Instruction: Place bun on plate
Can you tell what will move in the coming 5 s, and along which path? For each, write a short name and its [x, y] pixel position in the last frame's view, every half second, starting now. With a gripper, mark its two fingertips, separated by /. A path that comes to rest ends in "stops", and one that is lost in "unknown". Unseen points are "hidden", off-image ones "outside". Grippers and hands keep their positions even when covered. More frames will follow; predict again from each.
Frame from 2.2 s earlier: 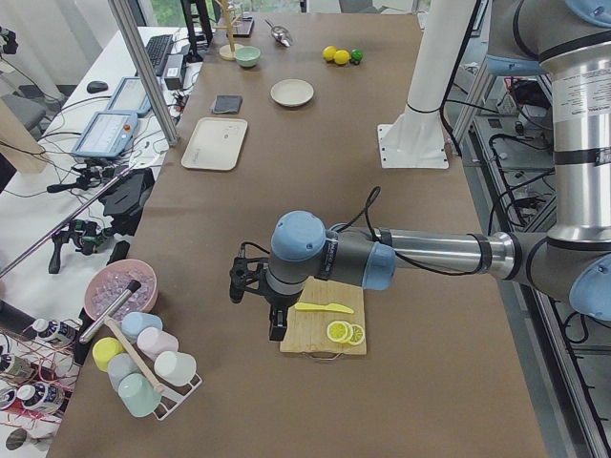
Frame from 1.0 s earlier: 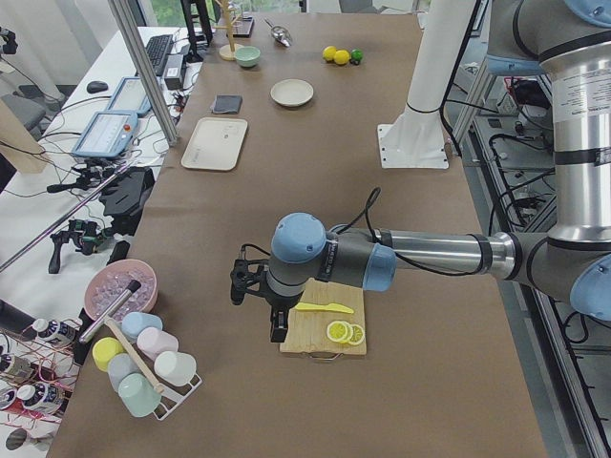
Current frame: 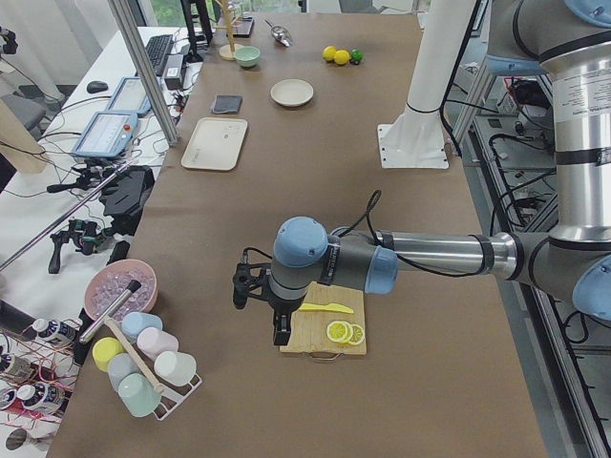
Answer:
robot's left gripper: [278, 339]/[279, 302] [278, 341]/[279, 304] [278, 341]/[280, 304] [278, 341]/[280, 304] [275, 338]/[277, 301] [273, 335]/[275, 299] [262, 320]/[267, 284] [259, 314]/[266, 279] [257, 320]/[267, 285] stops
robot's right gripper: [300, 5]/outside [300, 4]/outside [301, 3]/outside [301, 3]/outside [301, 3]/outside [301, 3]/outside [298, 4]/outside [295, 21]/[295, 14] [290, 54]/[290, 47] [293, 79]/[293, 71] [297, 87]/[298, 78]

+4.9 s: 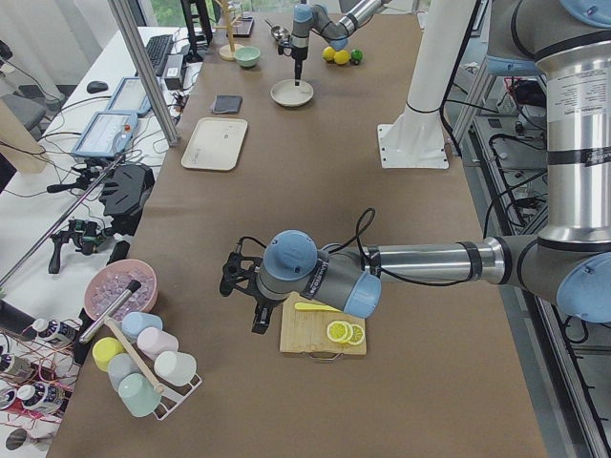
round cream plate: [292, 93] [292, 94] [291, 95] [283, 88] [286, 109] [296, 124] [304, 136] [305, 140] stops
robot's left gripper: [257, 323]/[266, 288] [256, 323]/[266, 287] [255, 321]/[265, 286] [253, 318]/[263, 283] [257, 310]/[263, 275] [270, 288]/[272, 256] [282, 273]/[282, 245] [288, 271]/[289, 243] [293, 268]/[294, 241] [301, 268]/[303, 243] [309, 268]/[312, 244]
robot's right gripper: [297, 86]/[297, 77] [297, 88]/[297, 83] [292, 83]/[292, 82] [286, 78]/[286, 77] [289, 97]/[290, 97] [300, 114]/[301, 114] [308, 123]/[308, 123] [309, 129]/[309, 129] [305, 129]/[308, 126] [292, 112]/[299, 107] [288, 98]/[295, 92]

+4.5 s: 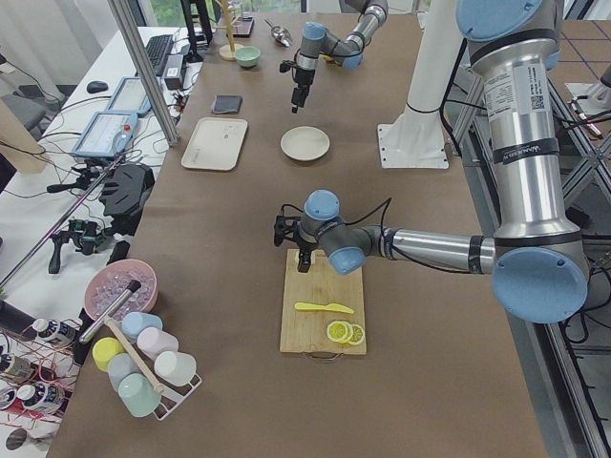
small pale bun: [305, 258] [305, 257] [304, 257] [303, 256] [301, 253] [297, 238] [290, 204] [283, 169] [287, 150] [298, 139] [307, 143]
robot's left gripper: [301, 268]/[303, 243] [309, 268]/[312, 244] [306, 263]/[309, 244] [305, 266]/[308, 250] [303, 260]/[304, 256] [296, 246]/[297, 243] [282, 207]/[283, 205] [278, 176]/[278, 172] [293, 147]/[293, 144] [301, 141]/[301, 138] [310, 143]/[310, 137]
robot's right gripper: [292, 112]/[299, 107] [288, 98]/[295, 92] [286, 93]/[293, 86] [285, 92]/[291, 85] [284, 91]/[291, 84] [279, 82]/[286, 75] [278, 56]/[283, 45] [293, 32]/[294, 21] [307, 18]/[307, 9] stops

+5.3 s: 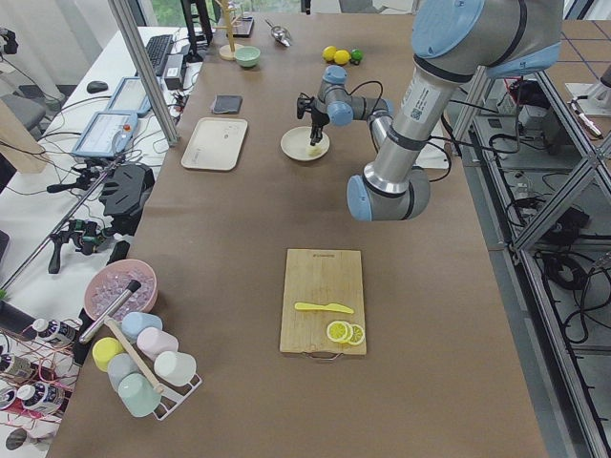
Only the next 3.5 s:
robot's left gripper: [312, 147]/[312, 140] [312, 143]/[312, 137] [297, 134]/[297, 126] [257, 146]/[262, 128] [220, 194]/[232, 171] [220, 269]/[231, 237] [246, 318]/[256, 284] [251, 328]/[260, 294]

